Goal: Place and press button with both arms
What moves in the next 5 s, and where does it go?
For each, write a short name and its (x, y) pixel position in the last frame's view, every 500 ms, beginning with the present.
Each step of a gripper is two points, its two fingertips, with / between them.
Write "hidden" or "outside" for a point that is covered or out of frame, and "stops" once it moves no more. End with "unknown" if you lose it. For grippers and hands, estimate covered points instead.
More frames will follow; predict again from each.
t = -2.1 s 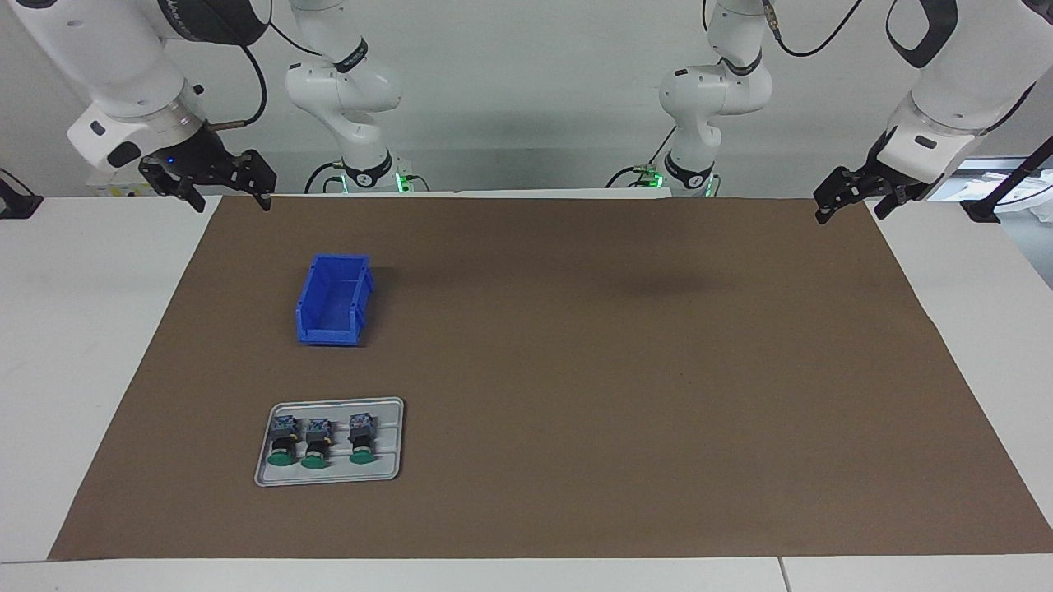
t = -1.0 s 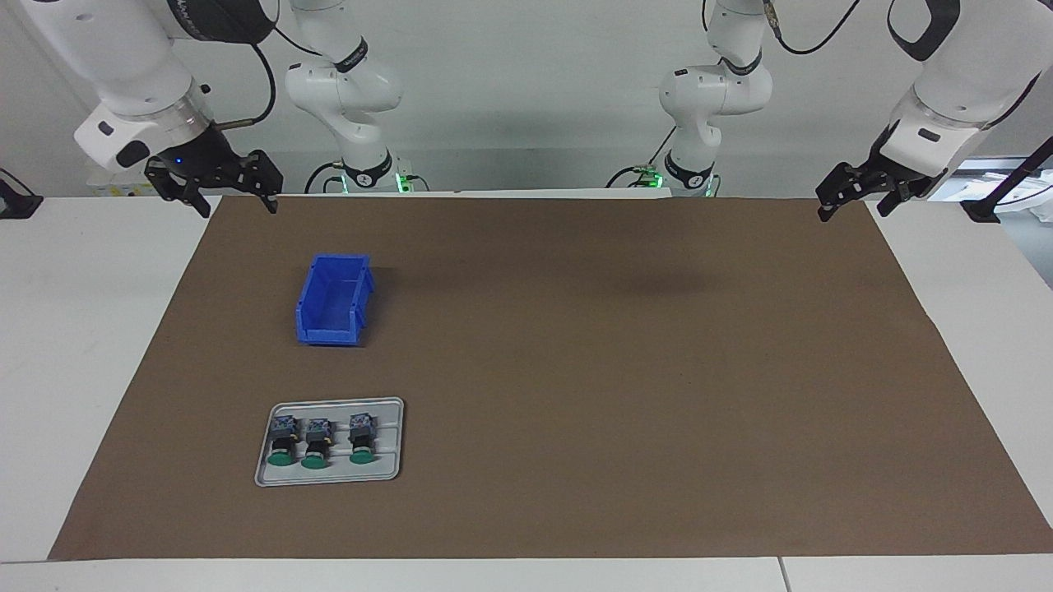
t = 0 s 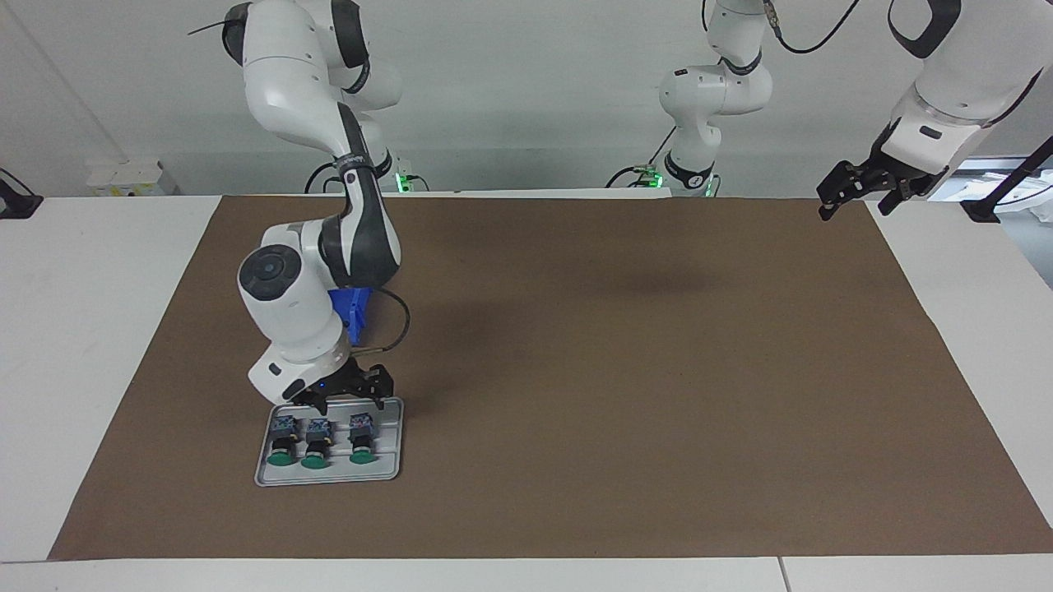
green push button: (362, 437) (362, 437) (363, 436) (411, 397) (485, 361) (555, 334) (558, 338) (562, 343) stops
robot's left gripper: (828, 215)/(883, 209) (828, 215)/(883, 209) (828, 215)/(883, 209) (828, 215)/(883, 209) (829, 215)/(884, 209) (830, 215)/(884, 209) (831, 215)/(885, 209) (831, 216)/(885, 209) (831, 216)/(884, 209) (829, 216)/(882, 207) (790, 235)/(831, 214)
robot's right gripper: (326, 408)/(378, 403) (337, 435)/(384, 428) (352, 437)/(375, 433) (372, 400)/(394, 399) (492, 344)/(509, 354) (559, 327)/(565, 343) (567, 340)/(571, 357) (553, 324)/(566, 363) (422, 294)/(454, 330) (266, 235)/(316, 255) (199, 208)/(259, 214)

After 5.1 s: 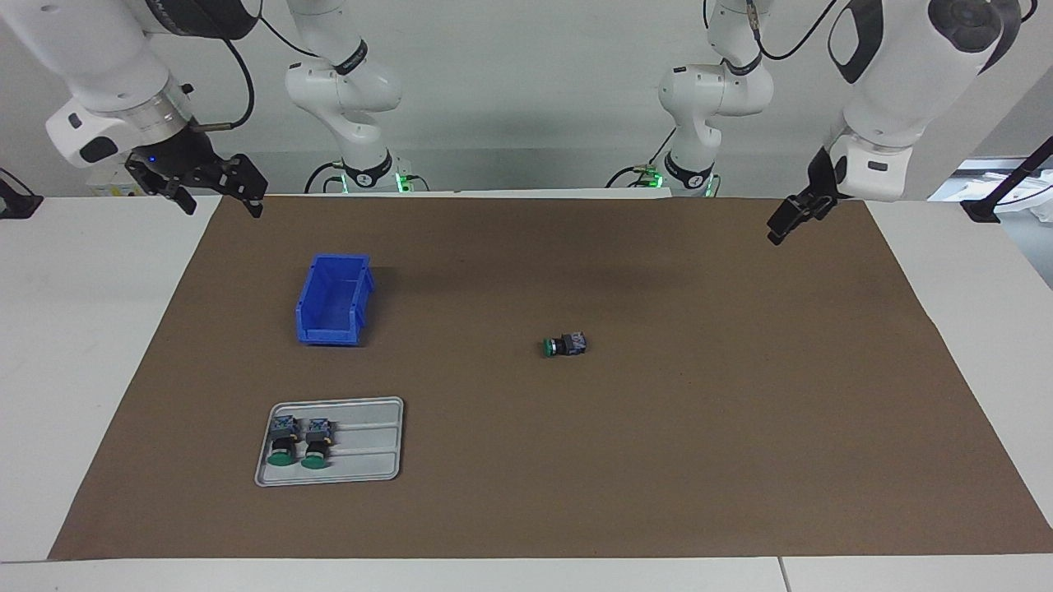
robot's left gripper: (779, 239)/(818, 216) (698, 275)/(723, 240) (640, 318)/(649, 276) (589, 337)/(587, 295) (571, 351)/(563, 311) (568, 361)/(558, 323) (566, 364)/(556, 328) (565, 366)/(554, 330) (561, 363)/(552, 331) (558, 357)/(553, 341) (559, 358)/(555, 344)

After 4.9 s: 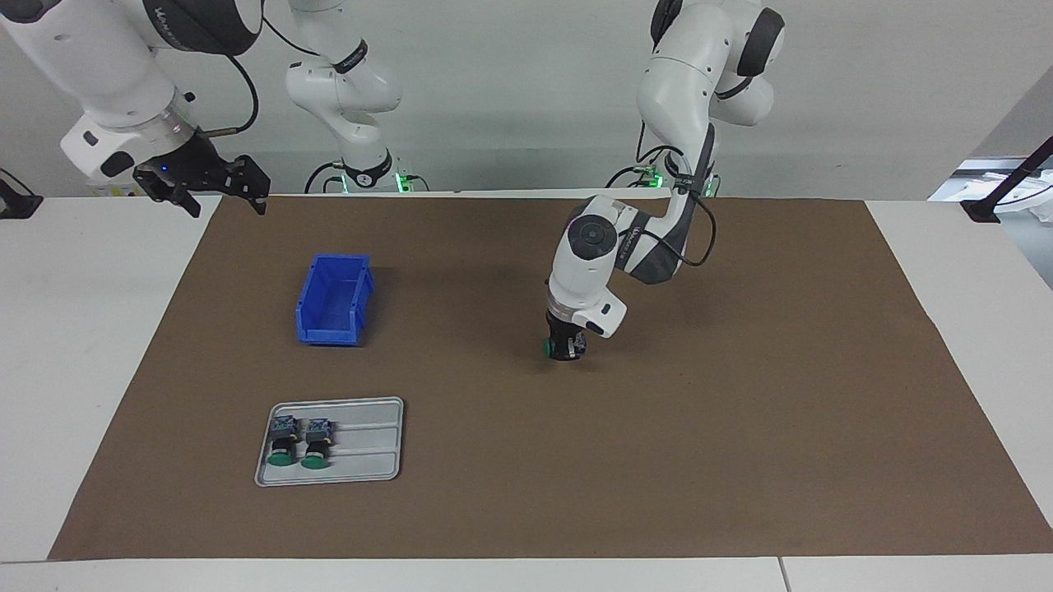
green push button: (564, 345) (590, 347) (603, 339) (606, 334) (613, 326) (608, 323) (602, 324) (601, 330) (600, 336) stops
robot's left gripper: (558, 357)/(554, 344) (584, 361)/(579, 346) (599, 348)/(595, 333) (599, 343)/(597, 328) (610, 334)/(609, 321) (601, 331)/(601, 317) (596, 331)/(596, 317) (595, 337)/(594, 322) (596, 346)/(594, 331) (592, 346)/(590, 332) (587, 346)/(584, 332)

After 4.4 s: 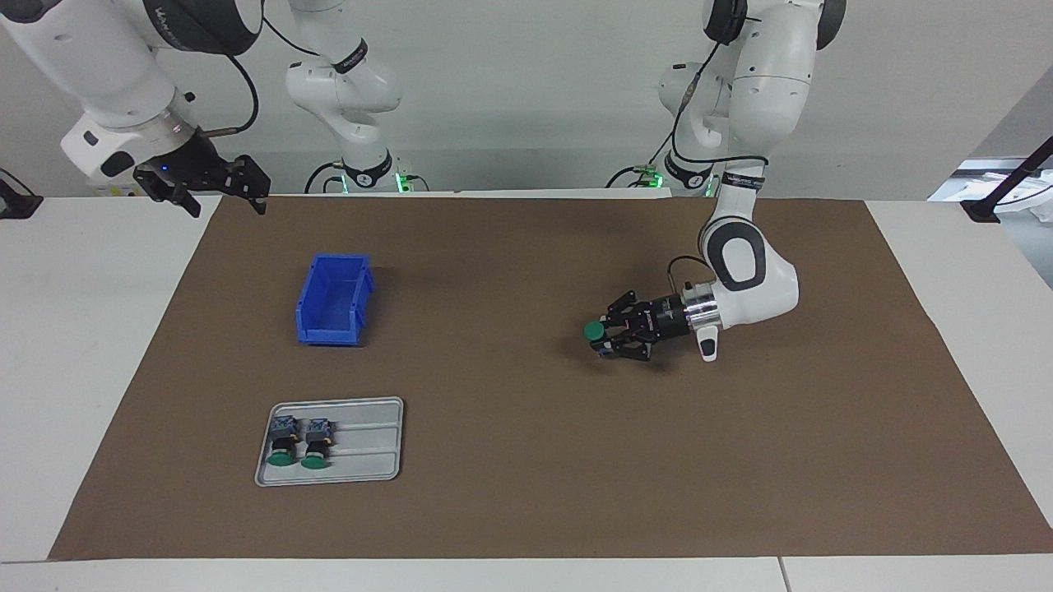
robot's left gripper: (594, 346)/(591, 332) (589, 346)/(586, 332) (586, 349)/(583, 334) (585, 349)/(582, 335) (586, 349)/(582, 335) (586, 349)/(582, 335) (586, 349)/(583, 335) (592, 357)/(584, 327) (601, 360)/(589, 321) (617, 347)/(606, 308) (630, 332)/(632, 298)

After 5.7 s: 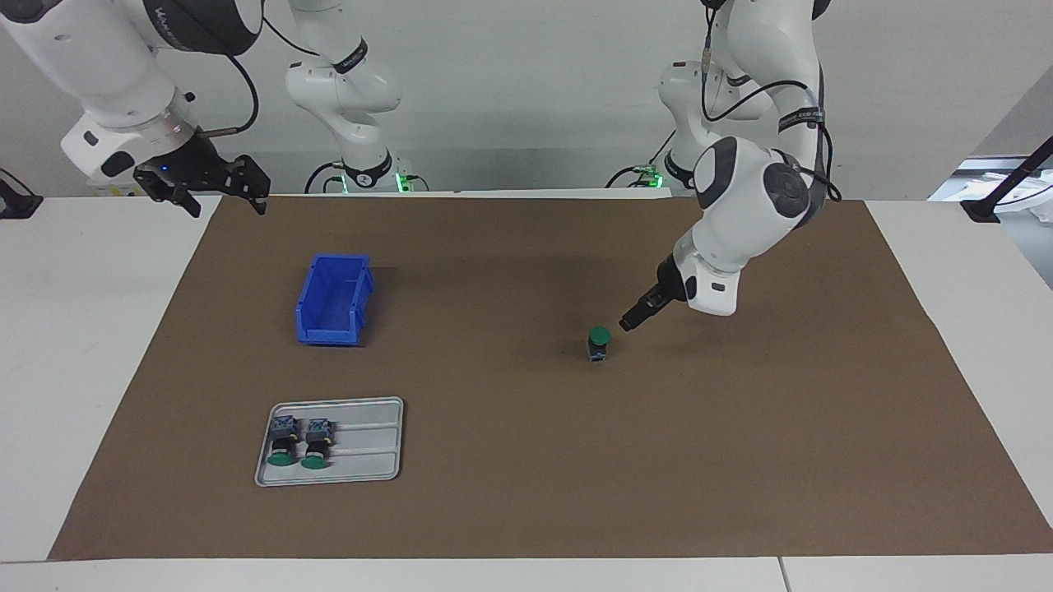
green push button: (599, 344) (599, 344) (599, 344) (599, 344) (599, 344) (599, 344) (599, 344) (599, 344) (599, 344) (599, 344) (570, 341)
robot's left gripper: (627, 327)/(654, 303) (607, 329)/(622, 321) (600, 332)/(600, 332) (600, 335)/(601, 334) (599, 338)/(608, 334) (615, 331)/(654, 312) (698, 308)/(740, 291) (780, 273)/(827, 261) (807, 238)/(854, 226) (828, 237)/(877, 226) (825, 240)/(876, 231)
robot's right gripper: (200, 212)/(260, 210) (200, 212)/(260, 210) (200, 212)/(260, 210) (200, 212)/(260, 210) (200, 212)/(261, 210) (244, 218)/(304, 212) (385, 245)/(443, 241) (539, 299)/(592, 296) (578, 345)/(626, 340) (582, 351)/(623, 345) (587, 353)/(607, 348)

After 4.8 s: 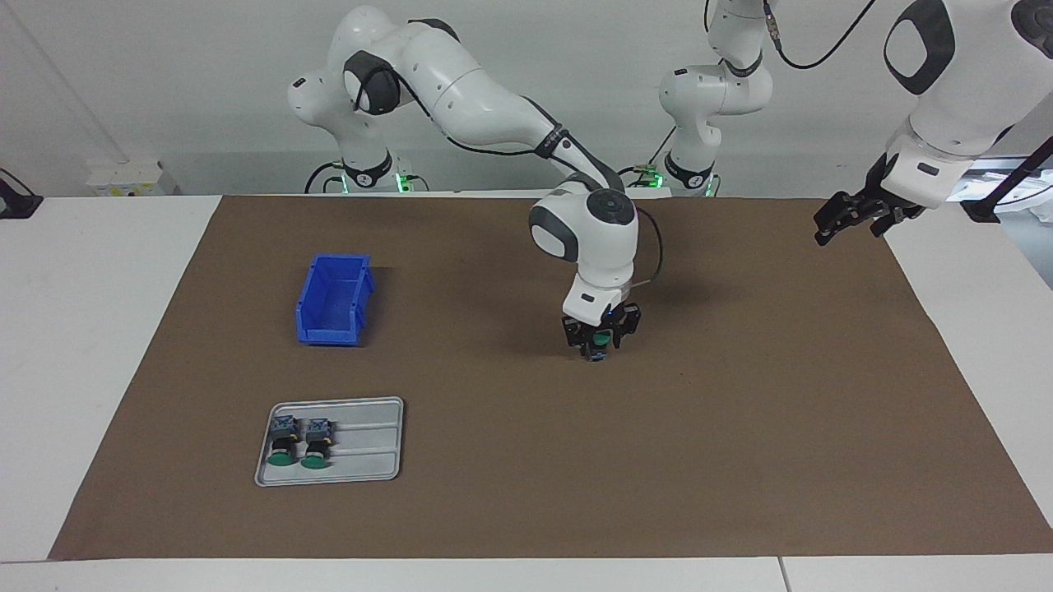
green push button: (599, 344) (532, 336) (450, 319) (346, 281) (332, 286) (330, 296) (331, 302) stops
robot's right gripper: (582, 353)/(616, 346) (581, 352)/(598, 349) (443, 326)/(462, 324) (325, 281)/(343, 280) (329, 290)/(346, 289) (324, 298)/(340, 297) (328, 307)/(345, 306) (324, 307)/(350, 305) (318, 304)/(347, 301) (269, 263)/(321, 259) (211, 206)/(273, 203)

